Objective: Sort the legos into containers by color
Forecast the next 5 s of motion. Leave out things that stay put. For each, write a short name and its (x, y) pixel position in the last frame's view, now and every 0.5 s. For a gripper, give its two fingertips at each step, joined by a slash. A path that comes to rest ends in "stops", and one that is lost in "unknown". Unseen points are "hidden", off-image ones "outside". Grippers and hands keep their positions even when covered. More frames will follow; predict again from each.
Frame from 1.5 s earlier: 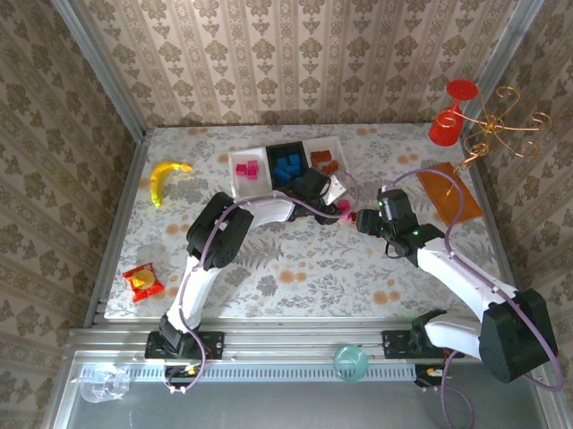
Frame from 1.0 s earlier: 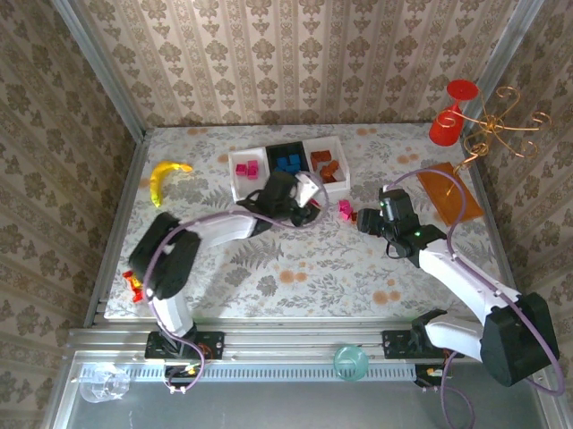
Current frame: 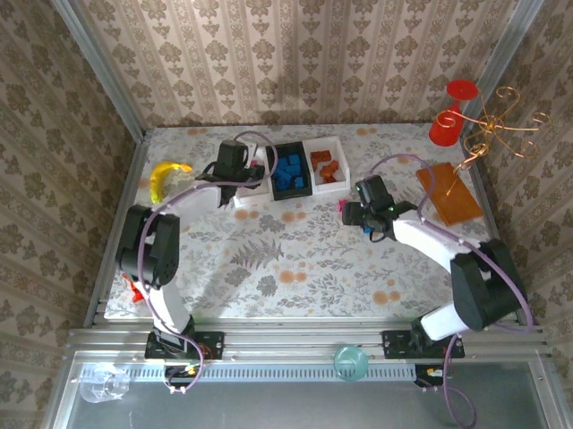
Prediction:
pink lego brick: (344, 206) hidden hidden hidden hidden (257, 182) (260, 181) (260, 181) (260, 181) hidden hidden
pink lego brick: hidden hidden (341, 218) (341, 218) (341, 218) (341, 218) hidden hidden hidden hidden (248, 189)
robot's left gripper: (239, 165)/(258, 169) (239, 171)/(260, 176) (237, 175)/(258, 180) (220, 186)/(241, 187) (211, 191)/(232, 190) (220, 190)/(240, 189) (271, 207)/(287, 213) (271, 204)/(288, 210) (258, 207)/(277, 212) (211, 210)/(233, 209) (215, 217)/(235, 215)
robot's right gripper: (349, 213)/(371, 214) (332, 200)/(351, 198) (332, 207)/(341, 205) (277, 185)/(286, 182) (248, 171)/(259, 167) (282, 187)/(301, 180) (332, 221)/(353, 218) (332, 220)/(348, 218) (323, 214)/(330, 213) (256, 177)/(263, 175) (243, 173)/(255, 170)

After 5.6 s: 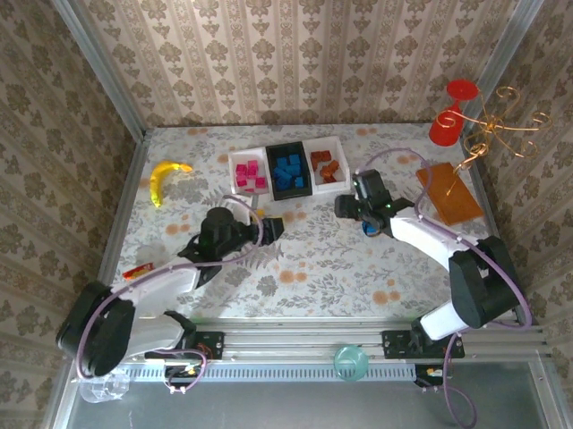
blue lego brick: (370, 225) hidden hidden hidden hidden hidden (282, 160) stops
brown lego brick: hidden hidden hidden hidden (359, 214) (359, 214) (359, 214) (359, 214) hidden hidden (317, 163)
robot's left gripper: (264, 211)/(283, 217) (293, 208)/(309, 217) (293, 207)/(310, 216) (280, 209)/(298, 217) (249, 207)/(270, 213) (252, 212)/(273, 219) (274, 215)/(293, 224) (275, 214)/(294, 223) (274, 214)/(293, 224) (272, 211)/(292, 221) (270, 211)/(290, 221)
robot's right gripper: (340, 204)/(362, 205) (357, 225)/(383, 227) (352, 226)/(366, 226) (313, 218)/(326, 216) (276, 160)/(289, 160) (296, 166)/(317, 165) (344, 201)/(369, 200) (345, 210)/(367, 209) (344, 214)/(353, 214) (318, 178)/(327, 178) (316, 152)/(330, 154)

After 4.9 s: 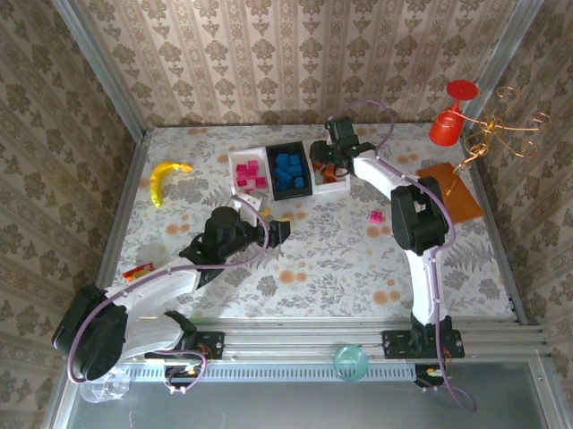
pink lego brick: (376, 216) (376, 216) (375, 216) (373, 216) hidden hidden (250, 184) stops
robot's left gripper: (270, 210)/(290, 220) (281, 215)/(299, 225) (291, 212)/(309, 224) (272, 201)/(293, 212) (216, 199)/(240, 200) (205, 212)/(229, 210) (208, 215)/(231, 213) (200, 211)/(225, 209) (168, 204)/(200, 198) (165, 206)/(197, 204) (169, 214)/(200, 212)
robot's right gripper: (316, 151)/(328, 153) (341, 173)/(362, 175) (368, 214)/(389, 217) (364, 215)/(373, 217) (282, 194)/(290, 193) (244, 180)/(252, 179) (246, 172)/(261, 169) (324, 171)/(350, 168) (376, 189)/(410, 190) (389, 201)/(422, 201) (387, 200)/(420, 200)

